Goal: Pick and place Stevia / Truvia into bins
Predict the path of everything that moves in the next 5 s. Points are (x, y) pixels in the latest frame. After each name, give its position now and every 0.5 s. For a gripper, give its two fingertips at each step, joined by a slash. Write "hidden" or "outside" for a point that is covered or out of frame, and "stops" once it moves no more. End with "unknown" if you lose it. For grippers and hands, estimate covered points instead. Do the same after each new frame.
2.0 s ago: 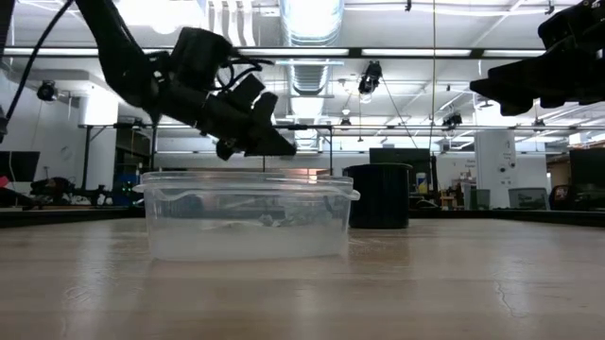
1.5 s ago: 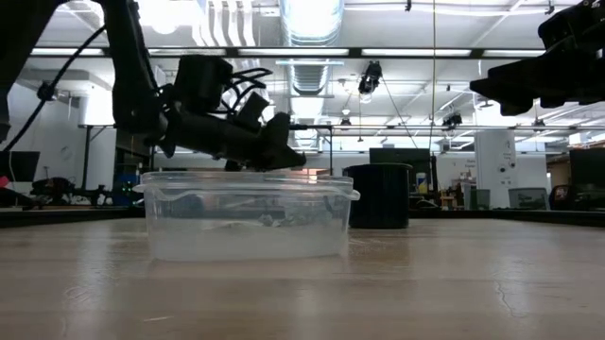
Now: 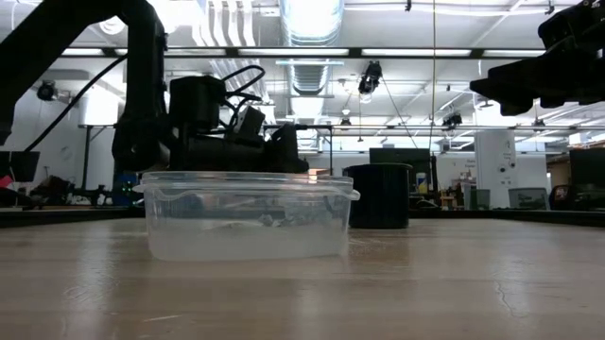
robot's left gripper: (307, 164)/(308, 164) (305, 164)/(312, 161) (307, 156)/(315, 152) (292, 140)/(298, 138) (269, 155)/(275, 154) (275, 167)/(280, 166) (275, 166)/(281, 165) (275, 166)/(281, 165) (275, 164)/(287, 162) (275, 158)/(291, 158) (268, 172)/(283, 172)

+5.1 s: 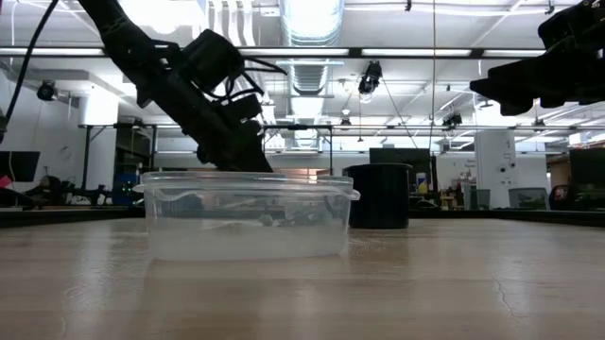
green and white sweetener packet: (268, 220) (268, 220) (268, 220) (268, 220) (267, 218) (265, 210) (264, 201) (281, 178) (302, 154) (304, 180) (307, 206)
robot's left gripper: (263, 178)/(279, 178) (257, 195)/(273, 198) (264, 213)/(280, 220) (263, 217)/(280, 223) (266, 218)/(275, 223) (270, 219)/(270, 219) (273, 191)/(273, 191) (282, 174)/(282, 174) (299, 153)/(299, 153) (303, 144)/(303, 144) (300, 145)/(307, 143)

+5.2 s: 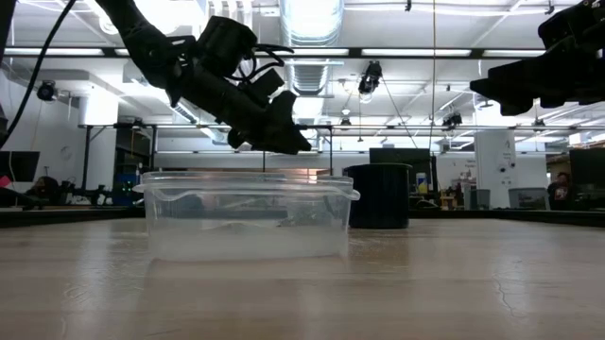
green and white sweetener packet: (288, 223) (288, 223) (288, 223) (288, 223) (288, 223) (288, 223) (288, 223) (288, 223) (288, 223) (300, 196) (315, 163)
robot's left gripper: (298, 146)/(309, 142) (304, 141)/(314, 131) (291, 142)/(304, 128) (281, 153)/(294, 142) (293, 186)/(308, 179) (290, 210)/(306, 210) (278, 210)/(294, 213) (281, 226)/(298, 231) (294, 223)/(297, 224) (317, 189)/(318, 189) (323, 151)/(323, 151)

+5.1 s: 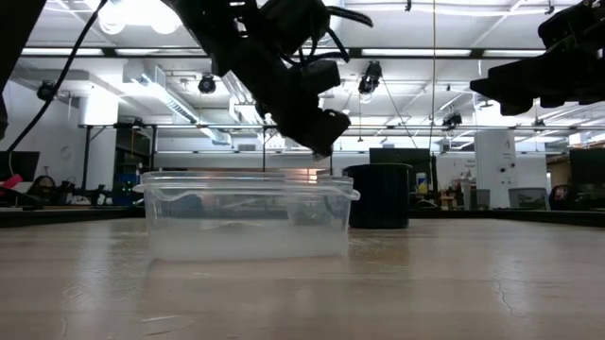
green and white sweetener packet: (318, 156) hidden hidden hidden (311, 214) stops
robot's left gripper: (326, 145)/(326, 145) (318, 138)/(318, 138) (315, 142)/(317, 144) (313, 142)/(320, 148) (316, 139)/(325, 148) (325, 97)/(336, 105) (302, 100)/(309, 95) (260, 136)/(269, 127) (245, 146)/(256, 138) (236, 166)/(251, 160) (234, 213)/(250, 212)

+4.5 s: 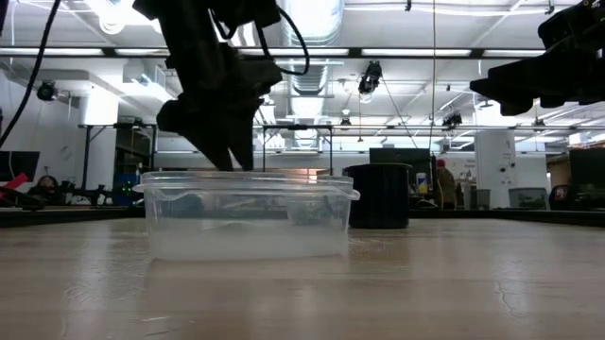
flat sweetener packet: (238, 226) (238, 226) (242, 226) (289, 203) (375, 96) hidden hidden hidden hidden hidden hidden
robot's left gripper: (236, 166)/(251, 160) (234, 213)/(250, 212) (246, 240)/(261, 241) (296, 208)/(296, 208) (376, 99)/(376, 99) (298, 116)/(298, 116) (302, 151)/(302, 151) (307, 156)/(307, 156) (319, 159)/(321, 159) (315, 159)/(324, 158) (311, 158)/(329, 154)

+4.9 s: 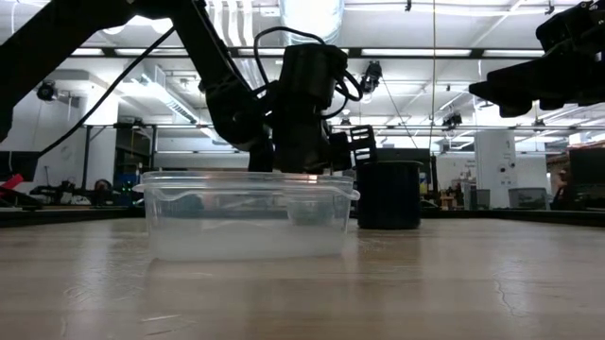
robot's left gripper: (311, 159)/(328, 156) (321, 129)/(340, 128) (443, 69)/(445, 59) (422, 91)/(432, 83) (402, 110)/(410, 104) (274, 89)/(276, 82) (240, 96)/(238, 88) (200, 71)/(193, 60) (186, 74)/(177, 64) (161, 95)/(150, 87) (152, 103)/(140, 97)

